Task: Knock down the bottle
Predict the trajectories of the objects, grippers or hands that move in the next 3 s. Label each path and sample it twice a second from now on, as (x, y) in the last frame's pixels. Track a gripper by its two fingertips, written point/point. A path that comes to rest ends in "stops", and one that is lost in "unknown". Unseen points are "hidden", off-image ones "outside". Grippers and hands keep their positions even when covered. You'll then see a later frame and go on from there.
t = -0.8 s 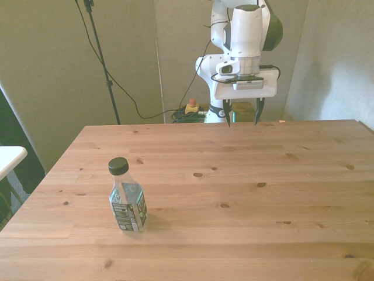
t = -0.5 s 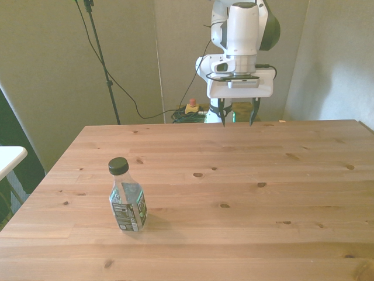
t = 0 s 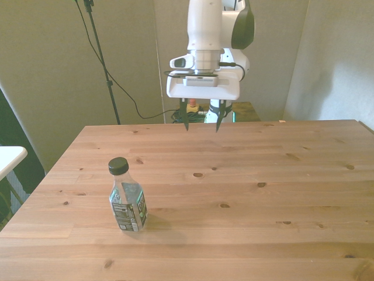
clear plastic bottle with dark cap: (127, 199) (127, 199) (127, 199) (127, 199) (125, 203) (121, 209) (118, 215)
robot gripper: (188, 131)/(216, 132) (161, 140)/(193, 145) (147, 150)/(170, 153) (133, 159)/(148, 162) (124, 170)/(134, 173) (120, 183)/(126, 185) (115, 196)/(119, 197)

